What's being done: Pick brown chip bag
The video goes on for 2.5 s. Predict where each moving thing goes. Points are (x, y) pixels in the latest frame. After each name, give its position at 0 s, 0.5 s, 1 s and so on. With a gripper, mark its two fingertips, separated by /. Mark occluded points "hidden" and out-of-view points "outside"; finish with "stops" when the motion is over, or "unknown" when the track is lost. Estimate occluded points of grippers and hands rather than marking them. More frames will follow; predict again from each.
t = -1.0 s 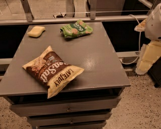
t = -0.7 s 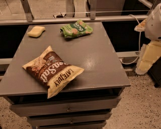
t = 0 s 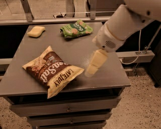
brown chip bag: (52, 71) (52, 71) (52, 71) (60, 62) (68, 53) (73, 47)
robot gripper: (88, 75)/(93, 41) (67, 78)/(75, 49) (52, 81)/(60, 62) (59, 66)/(65, 53) (66, 51)/(70, 44) (70, 42)/(73, 38)

